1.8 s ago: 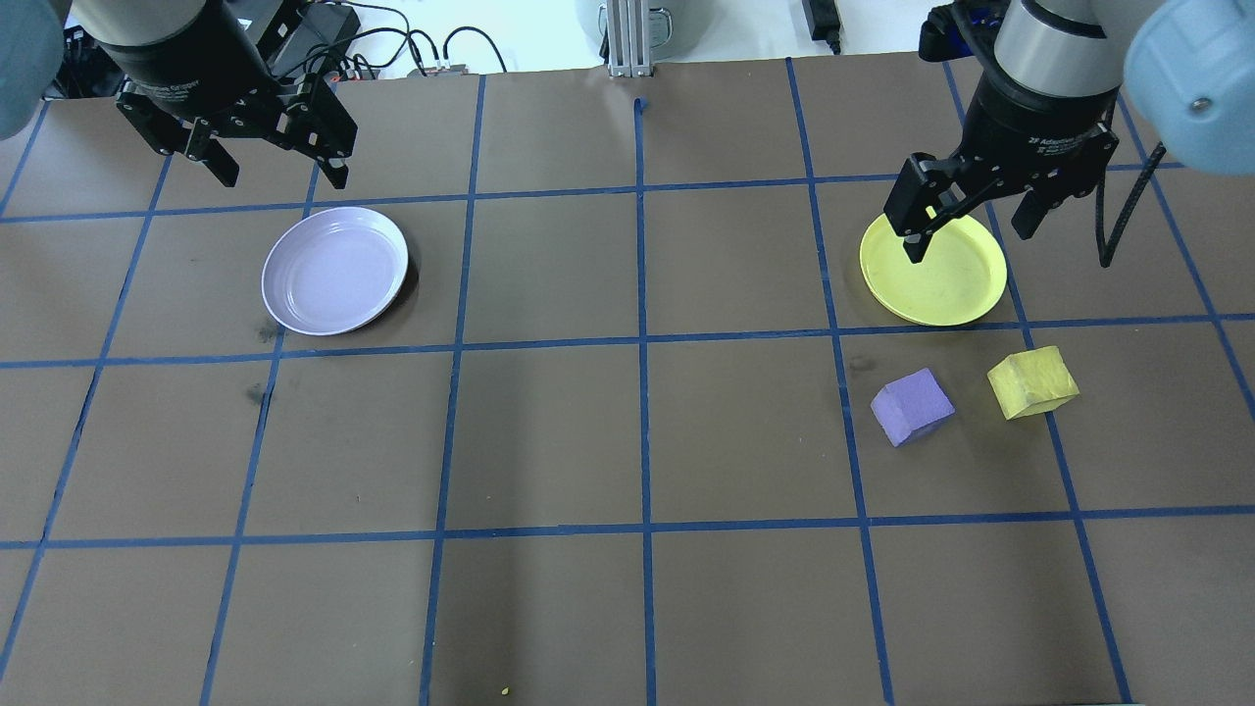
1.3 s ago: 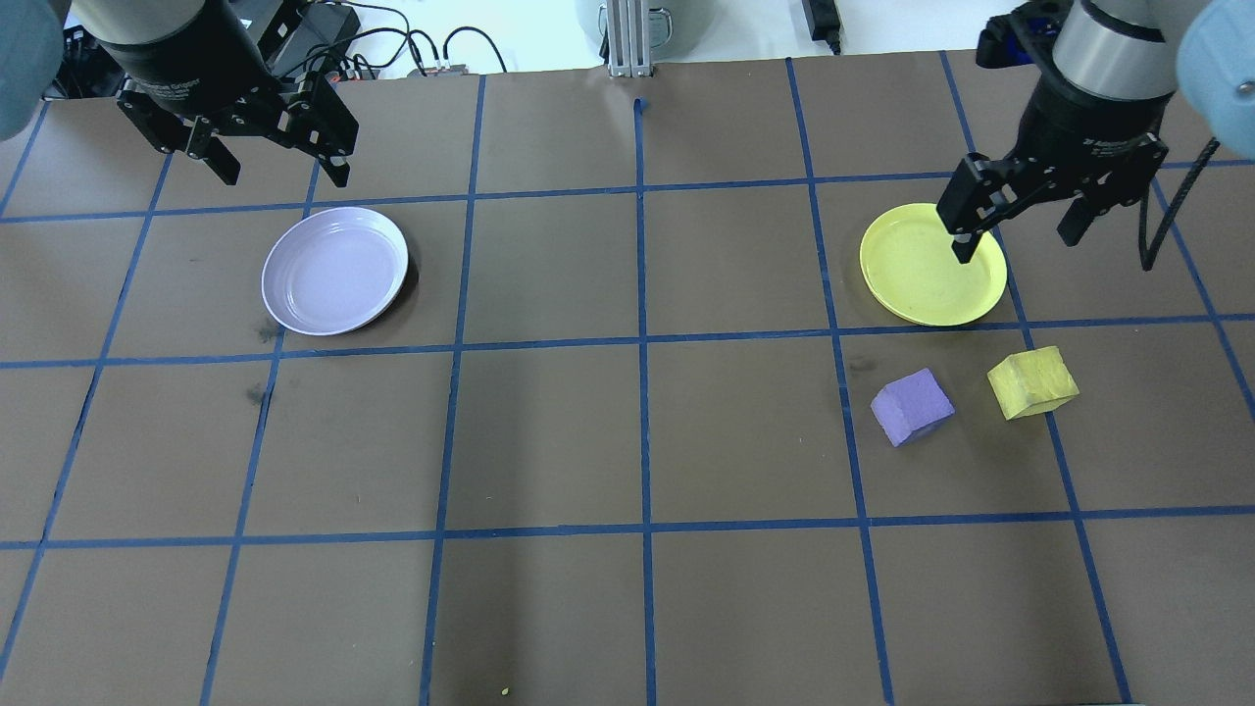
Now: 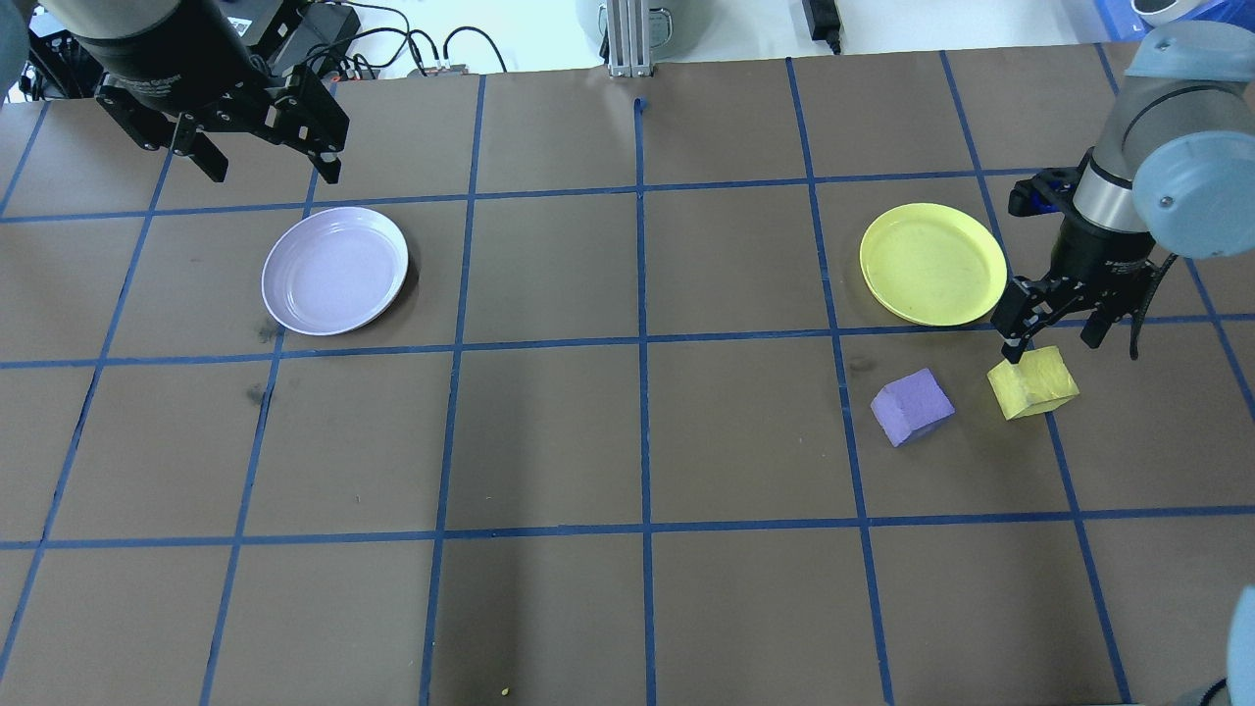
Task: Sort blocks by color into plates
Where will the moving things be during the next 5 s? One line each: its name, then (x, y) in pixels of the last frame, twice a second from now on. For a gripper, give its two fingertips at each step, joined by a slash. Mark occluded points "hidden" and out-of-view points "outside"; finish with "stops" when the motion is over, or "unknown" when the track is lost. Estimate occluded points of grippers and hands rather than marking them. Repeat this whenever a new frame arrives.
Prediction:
yellow block: (1033, 382) (1033, 382) (1033, 383) (1037, 385) (1060, 313) (1011, 284) (953, 270) (939, 277) (939, 277) (939, 277) hidden
robot's left gripper: (226, 172)/(332, 175) (227, 170)/(333, 173) (220, 165)/(328, 168) (244, 203)/(353, 201) (238, 223)/(350, 220) (237, 219)/(350, 213) (243, 221)/(354, 215) (264, 224)/(372, 215) (268, 182)/(374, 175) (242, 170)/(351, 169) (237, 173)/(347, 172)
robot's right gripper: (1014, 360)/(1090, 346) (1009, 363)/(1081, 348) (1024, 382)/(1037, 380) (1040, 389)/(1040, 389) (1071, 315)/(1071, 315) (996, 263)/(996, 263) (926, 268)/(990, 255) (924, 266)/(989, 252) (930, 305)/(998, 293) (902, 381)/(964, 359) (893, 409)/(951, 384)

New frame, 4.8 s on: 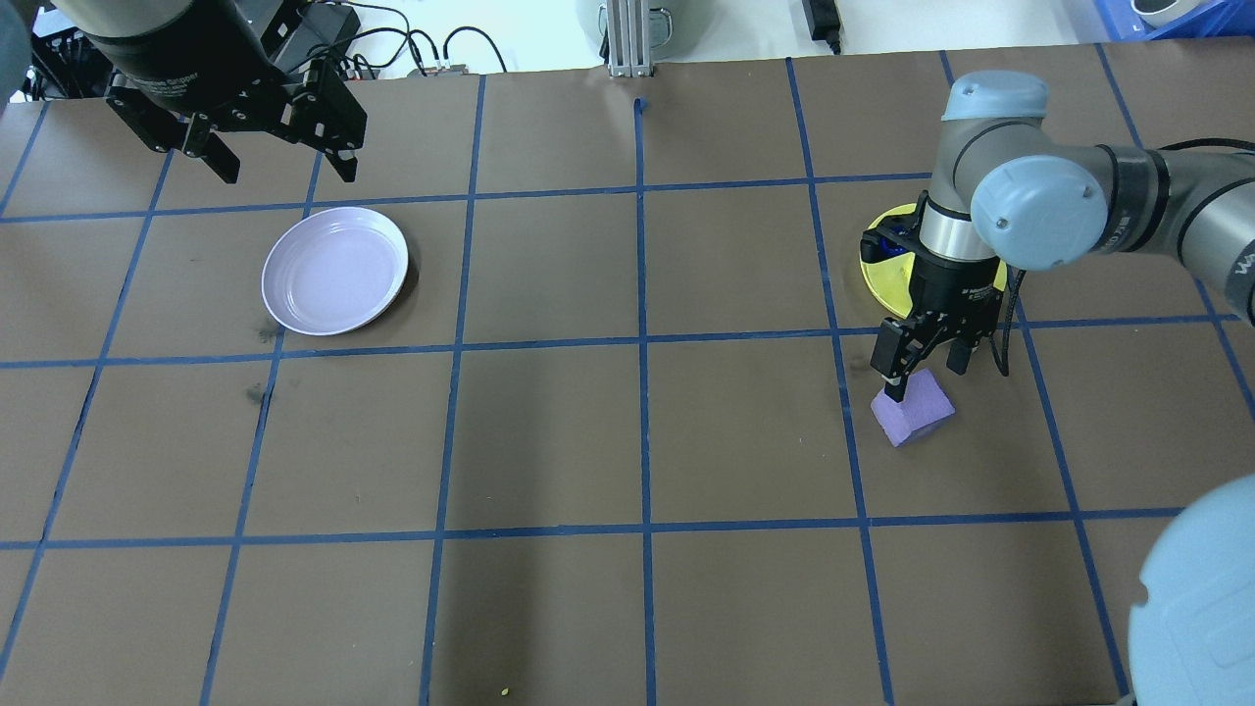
purple block: (912, 406) (912, 406) (909, 402) (884, 378) (745, 345) (628, 351) (573, 368) (546, 365) (536, 365) stops
robot's left gripper: (238, 173)/(348, 173) (235, 171)/(345, 171) (233, 170)/(342, 172) (232, 163)/(340, 167) (231, 161)/(339, 165) (197, 160)/(305, 164) (182, 164)/(289, 169) (183, 165)/(290, 170) (194, 166)/(300, 172) (350, 186)/(439, 200) (468, 223)/(544, 245)
robot's right gripper: (895, 398)/(955, 373) (908, 426)/(922, 420) (911, 431)/(911, 431) (879, 390)/(879, 390) (744, 363)/(744, 363) (624, 367)/(625, 367) (536, 374)/(604, 385) (528, 372)/(604, 386) (572, 322)/(650, 336) (718, 291)/(796, 282) (828, 286)/(915, 264)

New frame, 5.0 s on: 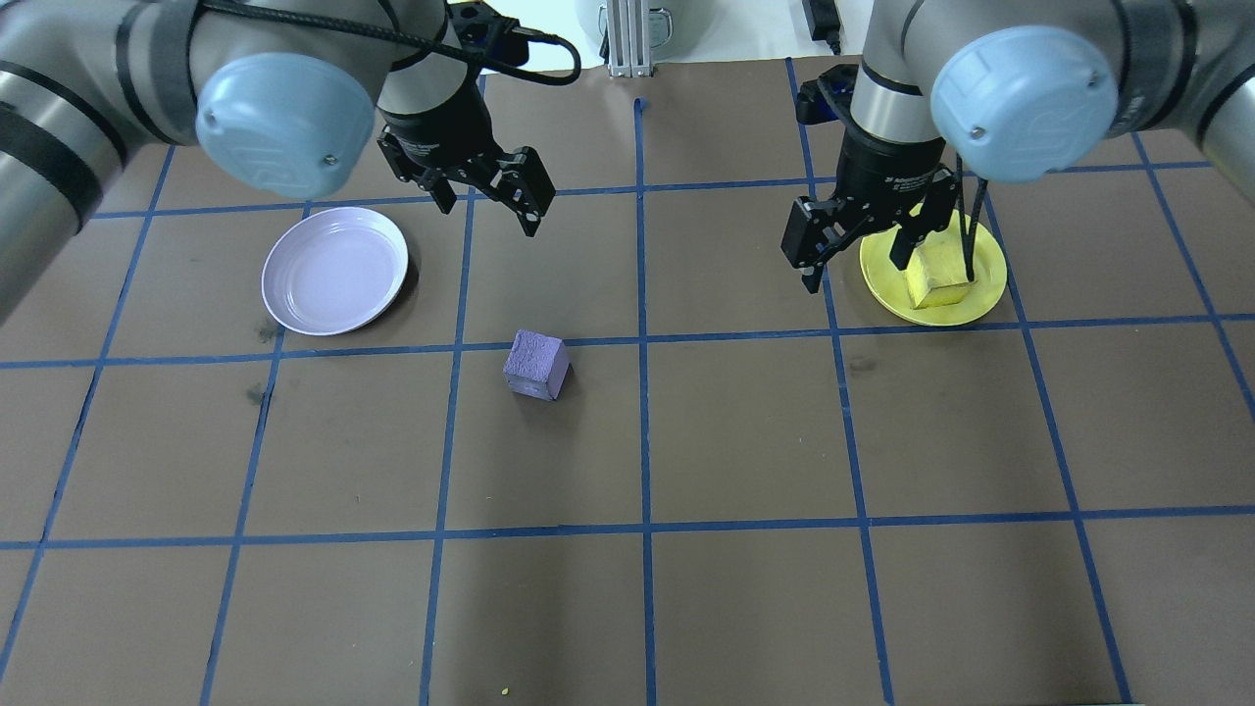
purple block: (535, 365) (535, 365) (535, 365) (535, 365) (535, 365) (534, 363) (529, 359) (483, 325) (396, 255) (332, 221) (318, 233)
robot's left gripper: (470, 226)/(546, 249) (484, 290)/(554, 311) (492, 320)/(563, 329) (495, 343)/(565, 352) (493, 357)/(562, 366) (508, 369)/(557, 376) (528, 357)/(539, 359) (496, 336)/(506, 337) (388, 240)/(398, 241) (328, 213)/(337, 213) (281, 219)/(342, 218)
robot's right gripper: (830, 286)/(918, 264) (848, 275)/(950, 259) (855, 270)/(962, 259) (856, 266)/(964, 258) (859, 261)/(967, 252) (861, 263)/(969, 253) (862, 264)/(969, 255) (868, 266)/(976, 256) stops

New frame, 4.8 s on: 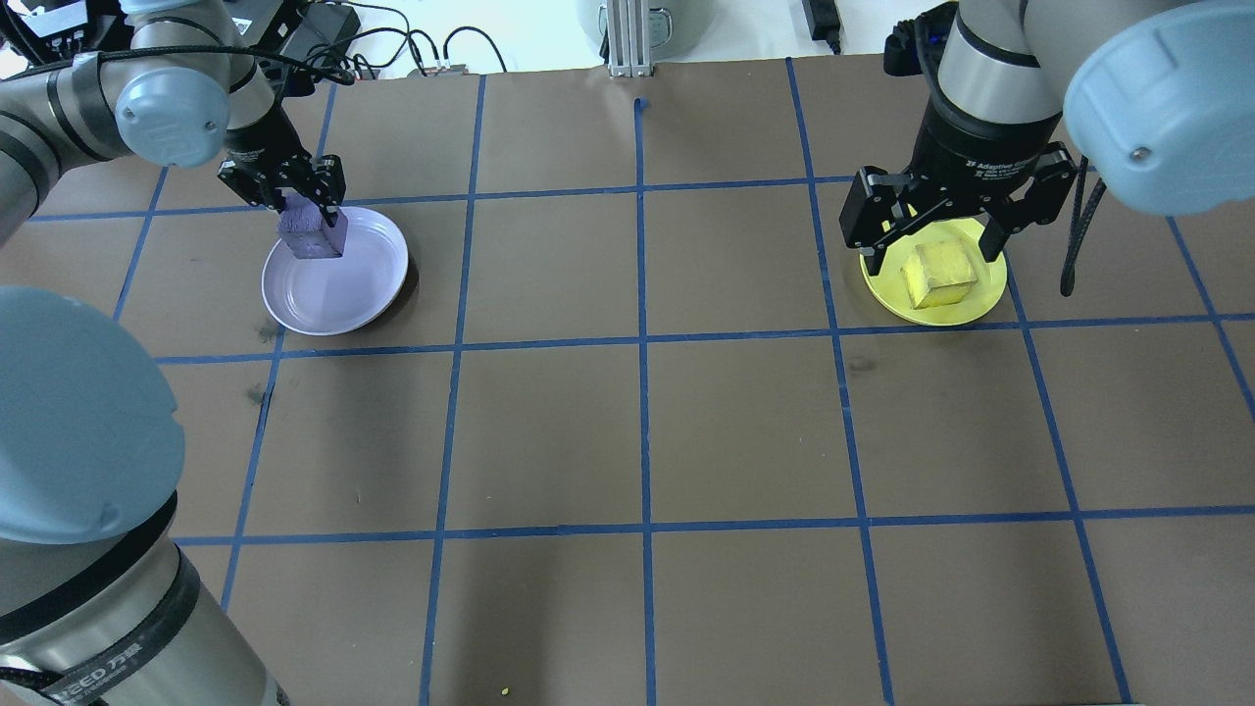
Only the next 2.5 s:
purple block: (312, 225) (326, 241) (345, 239) stops
robot's left gripper: (299, 219)/(331, 219) (280, 218)/(346, 218) (255, 199)/(326, 198) (259, 167)/(344, 172) (301, 141)/(405, 150) (301, 150)/(407, 160)

